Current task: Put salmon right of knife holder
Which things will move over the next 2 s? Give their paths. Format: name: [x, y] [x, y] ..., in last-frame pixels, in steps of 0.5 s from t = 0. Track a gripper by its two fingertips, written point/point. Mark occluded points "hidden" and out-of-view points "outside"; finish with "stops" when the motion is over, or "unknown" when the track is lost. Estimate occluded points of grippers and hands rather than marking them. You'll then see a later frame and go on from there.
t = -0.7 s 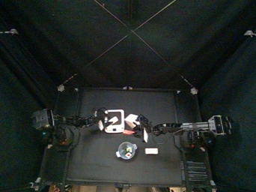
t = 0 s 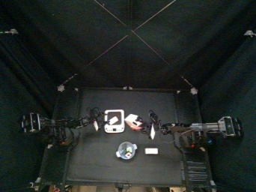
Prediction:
pink salmon slice: [136, 127] [148, 121] [156, 117] [153, 117] [152, 119]
right gripper: [137, 130]/[139, 126] [149, 124]/[151, 121] [156, 119]/[159, 117] [152, 118]/[156, 117] [150, 120]/[154, 119]

